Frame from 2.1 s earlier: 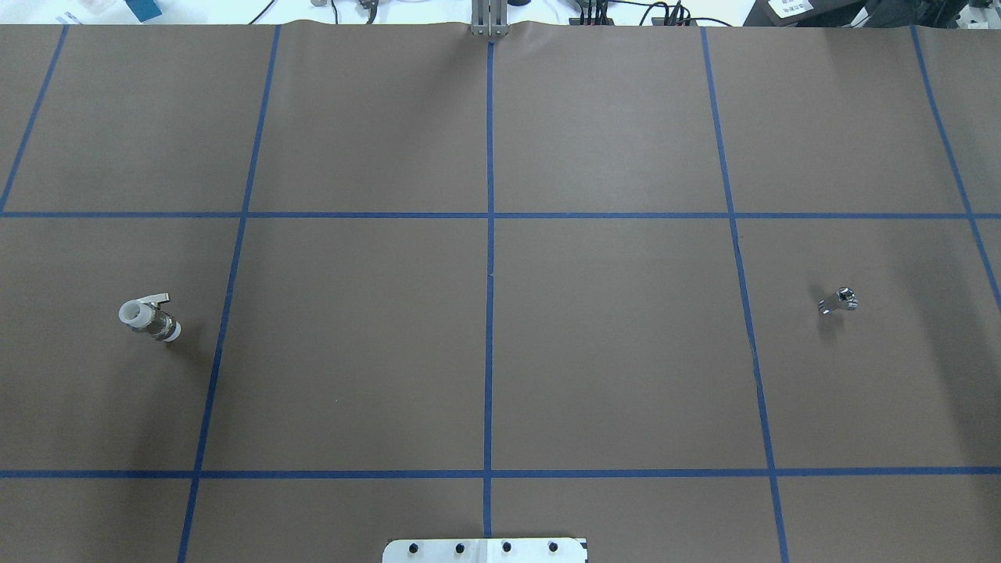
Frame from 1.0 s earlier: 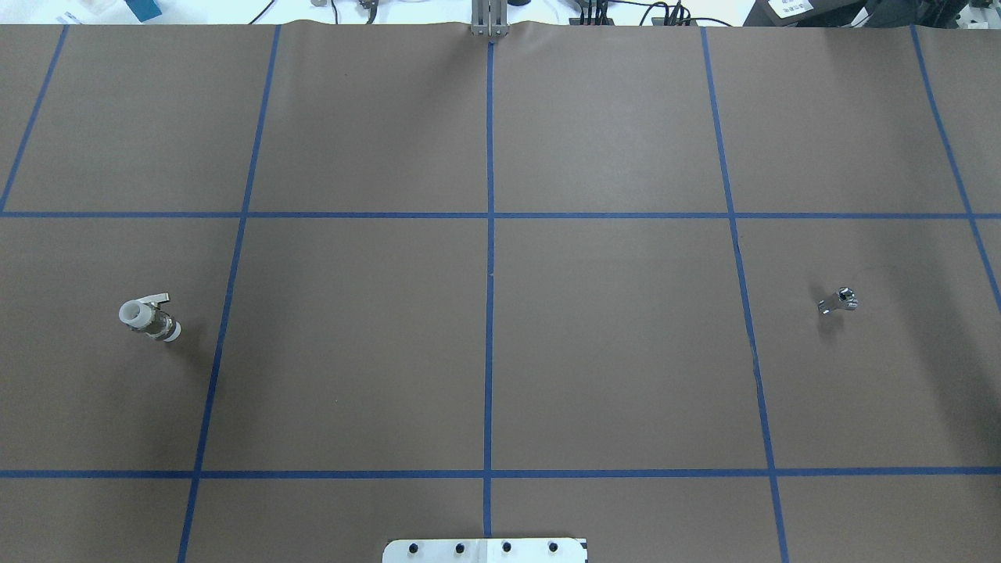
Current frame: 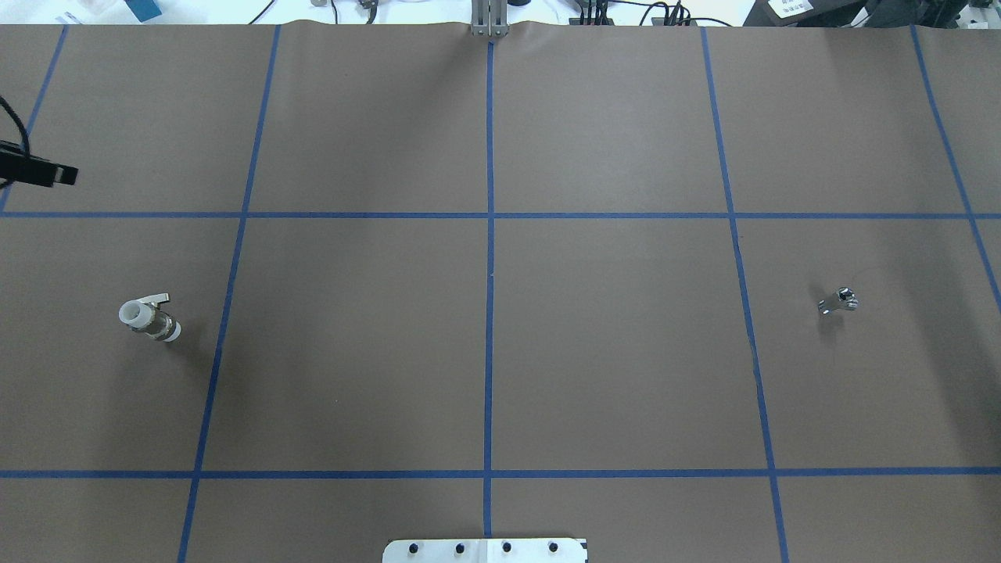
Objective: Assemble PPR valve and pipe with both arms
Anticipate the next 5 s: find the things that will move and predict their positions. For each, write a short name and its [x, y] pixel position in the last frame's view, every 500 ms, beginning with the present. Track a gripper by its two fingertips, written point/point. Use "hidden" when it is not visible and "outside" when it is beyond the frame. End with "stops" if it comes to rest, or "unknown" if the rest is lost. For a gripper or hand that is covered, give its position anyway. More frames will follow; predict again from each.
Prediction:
white PPR valve: [150, 319] [150, 319] [150, 319] [150, 319] [150, 319] [150, 319] [150, 319] [154, 318] [186, 301] [269, 268] [361, 248]
robot's left gripper: [22, 157]/[75, 179] [97, 226]/[146, 249] [99, 284]/[151, 302] [109, 305]/[163, 324] [112, 311]/[166, 330] [113, 313]/[167, 332] [119, 313]/[169, 330] [138, 315]/[164, 324] [162, 301]/[189, 310] [239, 257]/[268, 262] [360, 241]/[390, 245]

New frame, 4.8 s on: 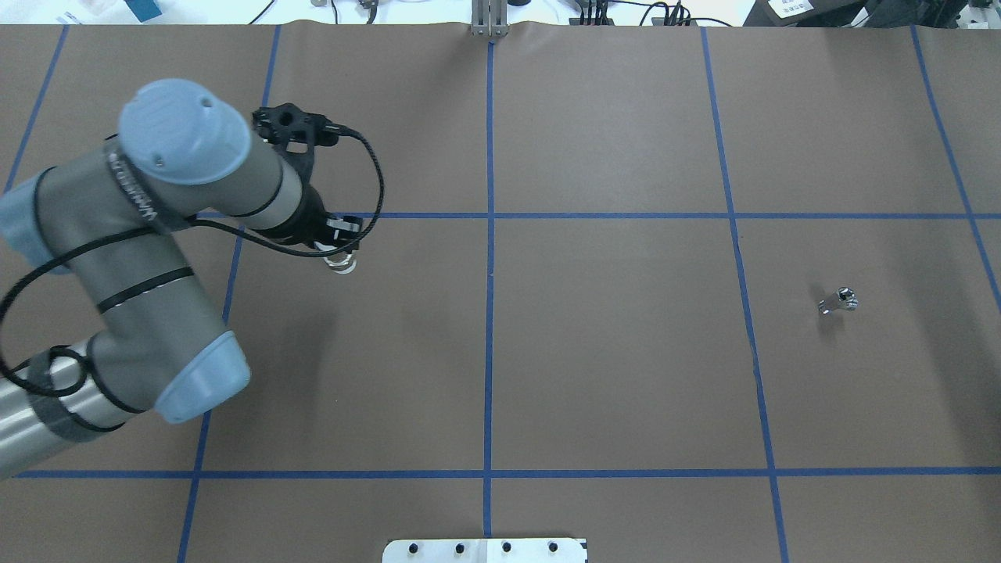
white PPR valve: [335, 247] [410, 249] [485, 252] [490, 262] stops
robot's left gripper: [315, 244]/[345, 249] [430, 237]/[460, 242] [471, 245]/[500, 249] [477, 256]/[505, 261] [478, 262]/[506, 267] [478, 261]/[514, 268] [465, 234]/[523, 244] [399, 180]/[459, 195] [196, 117]/[252, 143] outside outside
robot's right gripper: outside outside outside outside outside outside outside outside outside outside [933, 230]/[999, 232]

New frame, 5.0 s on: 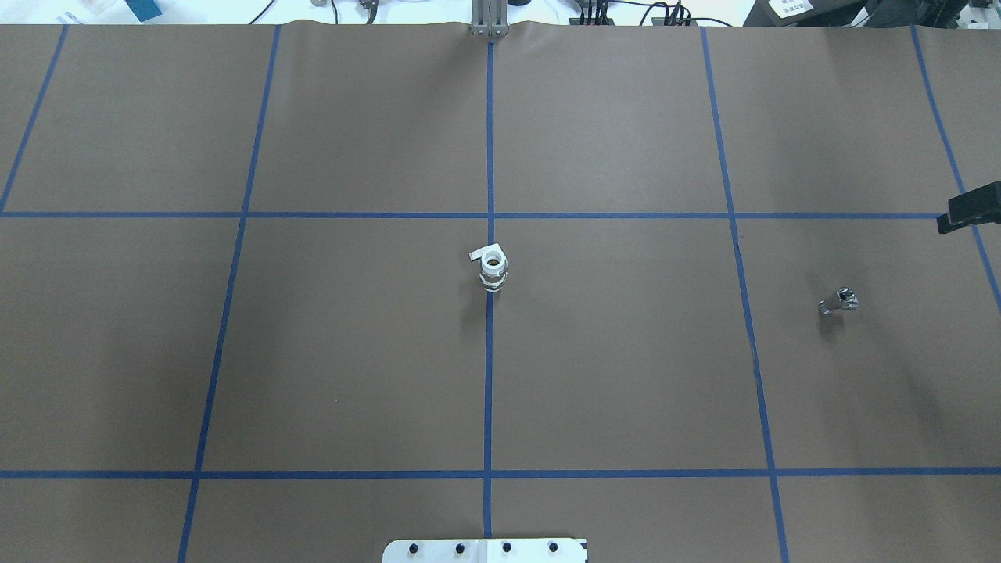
small chrome pipe fitting: [840, 300] [840, 300] [840, 300] [840, 300] [840, 300] [840, 300] [840, 300] [837, 298] [805, 266] [746, 218] [674, 193]
robot's right gripper: [939, 227]/outside [859, 266]/[925, 268] [833, 271]/[889, 271] [817, 286]/[857, 285] [820, 297]/[859, 295] [824, 304]/[859, 302] [825, 306]/[857, 304] [830, 304]/[846, 304] [806, 276]/[823, 276] [737, 222]/[755, 222] [666, 187]/[686, 188]

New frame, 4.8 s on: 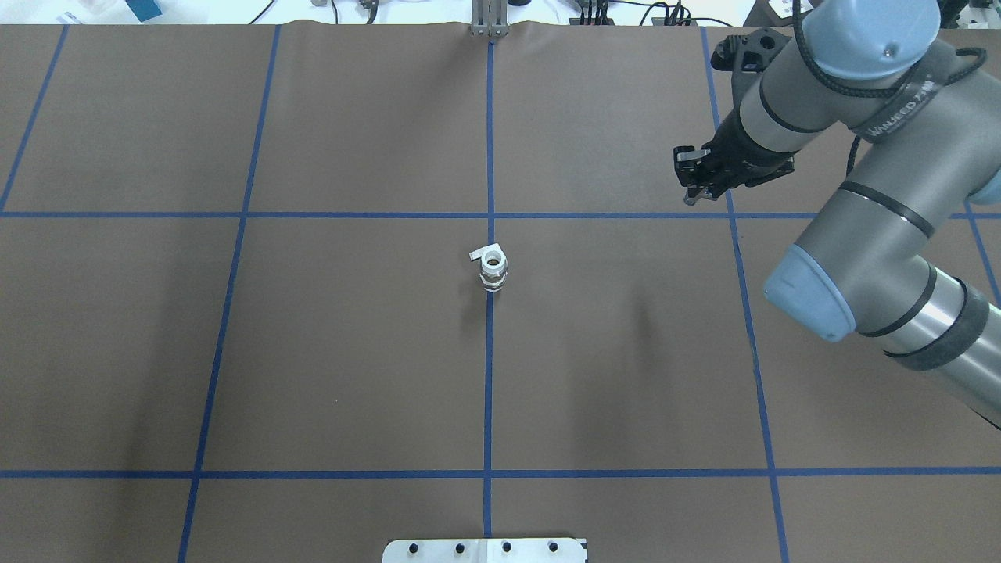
small chrome pipe fitting: [701, 189] [624, 199] [556, 236] [519, 250] [507, 251] [498, 249] hidden hidden hidden hidden hidden
robot's right gripper: [692, 194]/[711, 194] [613, 197]/[633, 200] [544, 236]/[563, 241] [509, 253]/[528, 257] [487, 245]/[505, 250] [485, 244]/[504, 248] [484, 252]/[502, 256] [484, 259]/[502, 263] [489, 262]/[507, 266] [476, 252]/[523, 263] [469, 232]/[532, 247]

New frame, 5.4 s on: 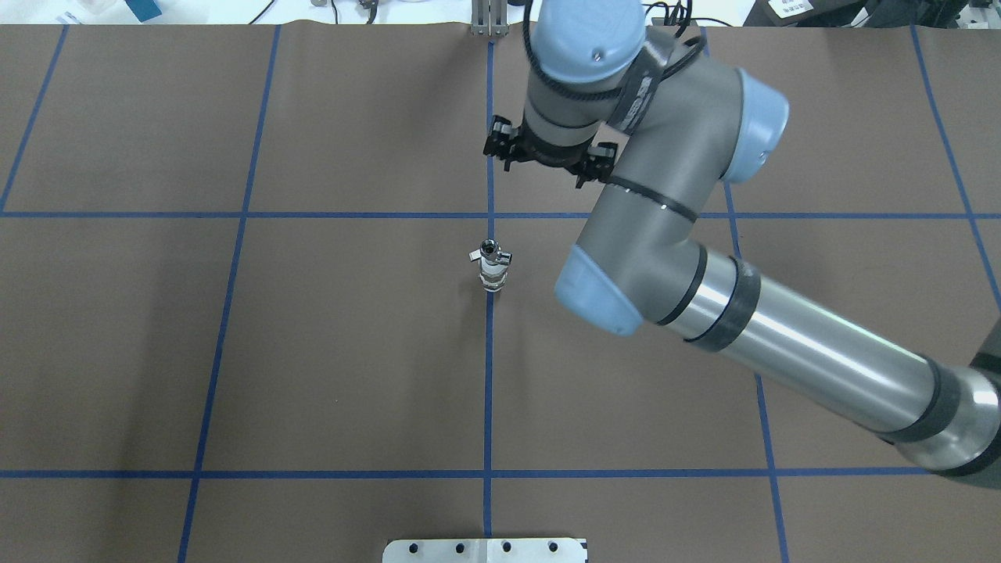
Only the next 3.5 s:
robot's right gripper: [514, 164]/[579, 179] [675, 65]/[743, 71] [849, 80]/[913, 69] [998, 158]/outside outside outside outside outside

